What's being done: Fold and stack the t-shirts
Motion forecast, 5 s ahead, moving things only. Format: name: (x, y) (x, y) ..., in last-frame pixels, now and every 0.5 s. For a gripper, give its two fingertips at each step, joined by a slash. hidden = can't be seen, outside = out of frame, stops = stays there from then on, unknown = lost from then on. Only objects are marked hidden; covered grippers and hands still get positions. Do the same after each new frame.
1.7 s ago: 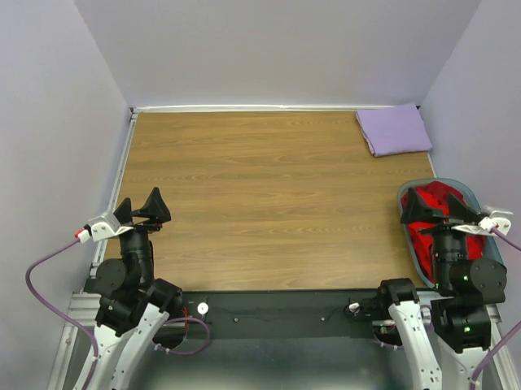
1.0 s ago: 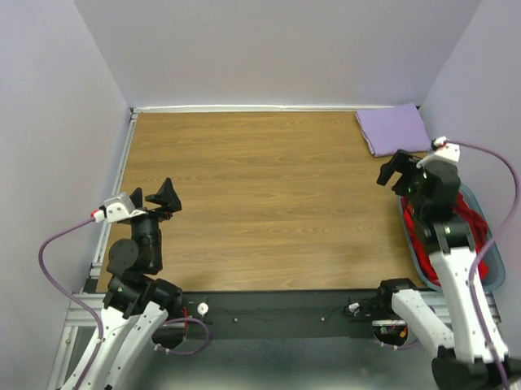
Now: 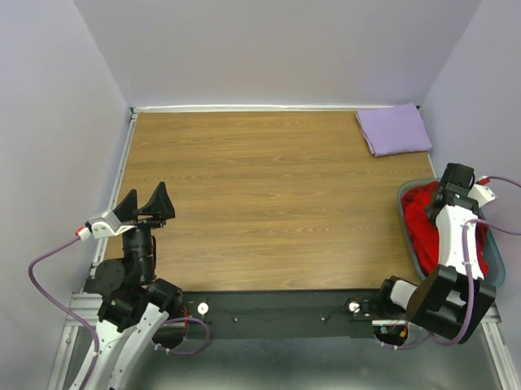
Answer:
bright red t-shirt: (444, 229) (403, 211) (361, 194) (297, 194) (246, 210) stops
robot's left gripper: (134, 188)/(161, 181) (141, 186)/(168, 179) (145, 184)/(173, 178) (150, 183)/(178, 177) (180, 178)/(208, 179) (253, 191)/(277, 202) (292, 183)/(312, 196) (305, 186)/(318, 196) (308, 183)/(319, 191) (312, 182)/(322, 189) (312, 182)/(322, 188)
robot's right gripper: (436, 219)/(440, 224) (456, 173)/(456, 173) (413, 139)/(413, 139) (270, 180)/(280, 181) (297, 185)/(316, 187) (325, 195)/(344, 198) (346, 200)/(366, 210) (352, 200)/(369, 210) stops

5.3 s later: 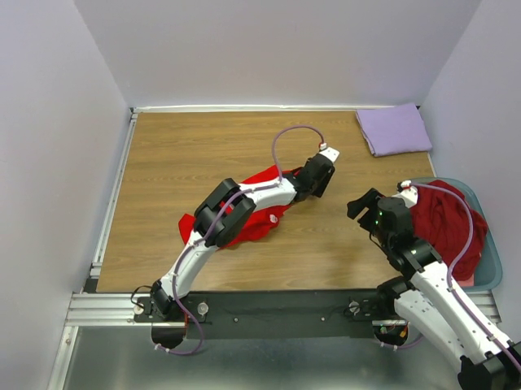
bright red t-shirt: (246, 209) (246, 209) (245, 204) (231, 199) (228, 198) (227, 194) (256, 183) (261, 183) (264, 184) (266, 184) (267, 188)
robot's left gripper: (308, 181)/(318, 186) (308, 180)/(308, 180) (294, 156)/(294, 156) (220, 124)/(220, 124) (216, 136)/(216, 136) (226, 121)/(226, 121) (304, 76)/(309, 78) (255, 117)/(278, 123) (212, 206)/(226, 204) (215, 202)/(216, 202) (216, 180)/(216, 180)
robot's right gripper: (351, 202)/(369, 213) (351, 203)/(368, 214) (338, 206)/(355, 214) (306, 193)/(319, 196) (263, 188)/(276, 187) (253, 198)/(253, 198) (233, 232)/(236, 228) (282, 210)/(298, 204) (288, 203)/(294, 201) (279, 211)/(280, 211) (284, 230)/(286, 229)

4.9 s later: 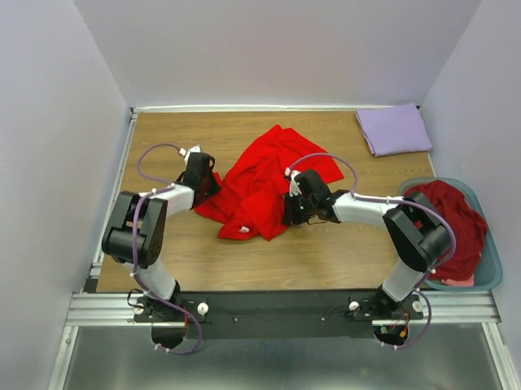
bright red t-shirt: (266, 184) (270, 202) (272, 206) (272, 206) (272, 206) (272, 199) (273, 191) (270, 193) (265, 200) stops
robot's left gripper: (216, 186)/(216, 186) (219, 154)/(219, 154) (206, 155)/(216, 152) (225, 213)/(235, 211) (226, 196)/(233, 195) (230, 167)/(237, 166) (229, 163)/(236, 163) (229, 154)/(235, 155) (221, 135)/(237, 136) (205, 172)/(220, 170) (207, 203)/(216, 201)
robot's right gripper: (282, 222)/(284, 222) (287, 261)/(287, 261) (285, 254)/(287, 252) (284, 253)/(288, 251) (282, 258)/(286, 256) (258, 244)/(262, 241) (240, 243)/(244, 239) (253, 280)/(255, 275) (269, 239)/(273, 235) (308, 202)/(314, 201) (329, 204)/(335, 205)

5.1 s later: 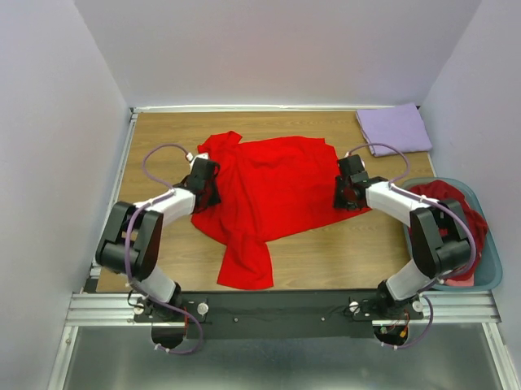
bright red t-shirt: (265, 199) (271, 181) stops
robot's left gripper: (208, 200)/(216, 198) (212, 164)/(220, 164) (200, 148)/(215, 147) (208, 184)/(216, 183) (209, 178)/(216, 177) (203, 166)/(213, 164) (188, 170)/(205, 166) (202, 220)/(217, 217) (211, 237)/(219, 235) (216, 235)/(220, 234) (212, 232)/(212, 232)
robot's right gripper: (335, 205)/(341, 206) (350, 197)/(355, 199) (334, 195)/(340, 197) (267, 221)/(269, 220) (245, 248)/(246, 247) (245, 253)/(248, 251) (274, 209)/(289, 204) (307, 203)/(333, 201) (311, 207)/(337, 205) (312, 207)/(338, 205) (326, 200)/(352, 202)

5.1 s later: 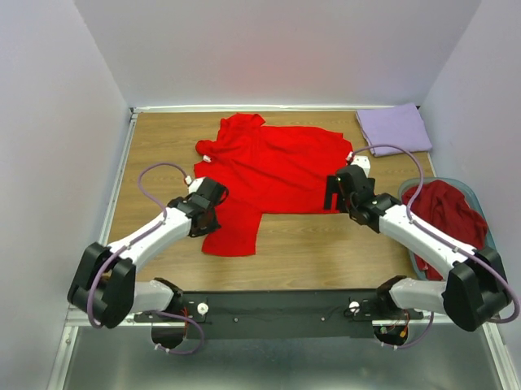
bright red t-shirt: (270, 178) (270, 178) (270, 178) (270, 178) (270, 167) (260, 132) (236, 133) (240, 193) (269, 213) (270, 206) (270, 203)
robot's left gripper: (209, 229)/(209, 229) (204, 217)/(204, 217) (206, 214)/(206, 214) (206, 214)/(206, 214) (204, 206)/(204, 206) (157, 84)/(157, 84) (17, 91)/(17, 91) (83, 63)/(83, 63) (198, 128)/(198, 128) (204, 112)/(204, 112) (200, 112)/(200, 112)
robot's right gripper: (329, 199)/(355, 201) (358, 201)/(379, 209) (367, 204)/(380, 211) (366, 205)/(376, 210) (366, 204)/(366, 204) (378, 115)/(378, 115) (425, 89)/(425, 89) (403, 95)/(403, 95) (351, 158)/(351, 158) (348, 145)/(348, 145) (352, 131)/(352, 131)

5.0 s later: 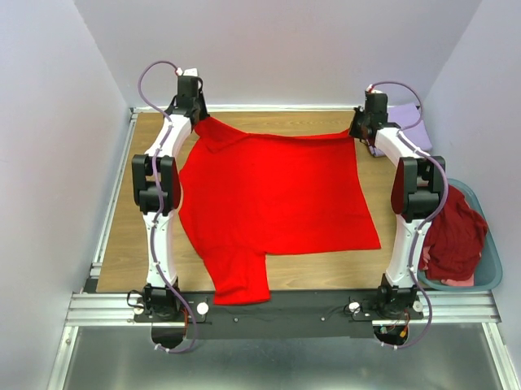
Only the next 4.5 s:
robot's left gripper: (200, 113)/(200, 113) (204, 110)/(204, 110) (204, 97)/(204, 97) (209, 121)/(209, 121) (205, 125)/(205, 125) (206, 145)/(206, 145) (207, 155)/(207, 155) (209, 173)/(209, 173) (208, 172)/(208, 172) (205, 157)/(205, 157)
robot's right gripper: (351, 132)/(351, 132) (353, 135)/(353, 135) (354, 129)/(354, 129) (355, 136)/(355, 136) (359, 134)/(359, 134) (361, 144)/(361, 144) (361, 153)/(361, 153) (361, 161)/(361, 161) (360, 167)/(360, 167) (361, 159)/(361, 159)

